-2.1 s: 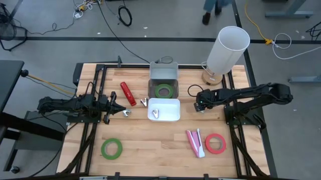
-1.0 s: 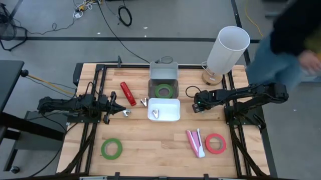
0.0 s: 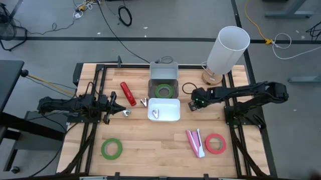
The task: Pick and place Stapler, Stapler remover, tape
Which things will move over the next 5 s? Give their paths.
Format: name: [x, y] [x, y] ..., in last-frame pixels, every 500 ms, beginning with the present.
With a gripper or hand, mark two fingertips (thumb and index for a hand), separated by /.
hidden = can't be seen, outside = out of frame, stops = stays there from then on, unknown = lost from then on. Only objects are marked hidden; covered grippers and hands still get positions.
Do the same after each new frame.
teal staple remover: [199, 107] hidden hidden hidden hidden [160, 110] stops
robot's right gripper: [195, 105]/[197, 104] [186, 97]/[187, 96] [175, 99]/[176, 98] [165, 105]/[166, 104] [165, 107]/[166, 105] [163, 111]/[167, 106] [170, 117]/[173, 110] [178, 124]/[179, 117] [185, 137]/[188, 130] [192, 144]/[187, 136] [201, 143]/[190, 140]

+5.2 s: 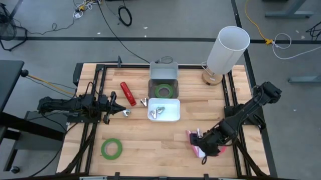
pink and white stapler: [196, 143] [196, 143] [196, 143] [196, 143] [196, 143] [196, 143] [196, 143] [196, 143] [196, 143] [196, 139] [190, 125]
robot's right gripper: [205, 144]/[193, 143] [207, 147]/[194, 147] [203, 146]/[191, 144] [206, 145]/[195, 147] [208, 148]/[196, 150] [207, 151]/[195, 154] [204, 151]/[193, 154] [203, 151]/[193, 153] [202, 151]/[194, 153] [202, 150]/[194, 150] [193, 136]/[186, 133]

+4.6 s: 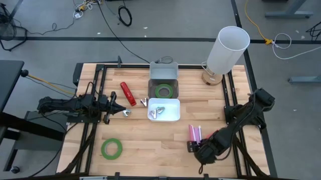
pink and white stapler: [197, 138] [188, 122] [180, 106] [174, 82] [168, 65] [164, 64] [164, 66] [165, 72] [166, 76] stops
human hand: outside outside outside outside outside outside [182, 179]/[179, 169] [182, 179]/[180, 168] [184, 179]/[182, 167] [185, 179]/[183, 167] [190, 179]/[191, 177]
robot's right gripper: [201, 148]/[193, 148] [191, 132]/[184, 128] [179, 111]/[175, 103] [168, 87]/[169, 78] [165, 67]/[168, 58] [161, 67]/[163, 59] [160, 68]/[162, 61] [162, 72]/[163, 64] [163, 73]/[165, 64] [164, 73]/[166, 64] [170, 75]/[171, 65]

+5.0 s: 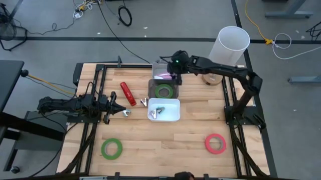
robot's right gripper: [170, 75]/[171, 65] [177, 83]/[176, 72] [189, 98]/[187, 88] [201, 114]/[197, 104] [210, 129]/[202, 122] [213, 140]/[203, 133] [217, 145]/[206, 140] [212, 144]/[203, 139] [211, 143]/[204, 139] stops

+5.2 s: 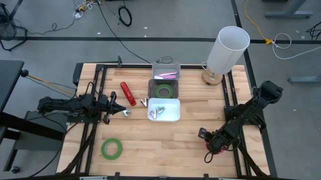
red tape roll: [216, 143] [214, 143] [201, 138] [190, 117] [179, 96] [172, 88] [167, 88] [164, 89] stops
robot's right gripper: [208, 142]/[206, 141] [208, 140]/[206, 139] [195, 133]/[193, 131] [182, 111]/[181, 108] [178, 87]/[178, 84] [169, 78]/[169, 75] [165, 81]/[165, 79] [164, 83]/[164, 80] [164, 84]/[165, 81] [162, 87]/[163, 82] [151, 86]/[151, 81]

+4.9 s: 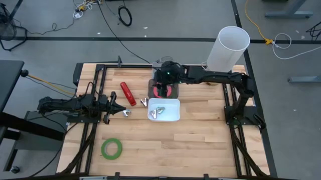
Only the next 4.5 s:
robot's right gripper: [153, 86]/[154, 81] [147, 87]/[148, 85] [165, 101]/[165, 101] [180, 106]/[180, 106] [187, 102]/[187, 102] [192, 102]/[192, 102] [195, 102]/[195, 102] [198, 103]/[198, 103] [200, 105]/[200, 105] [201, 105]/[201, 105]

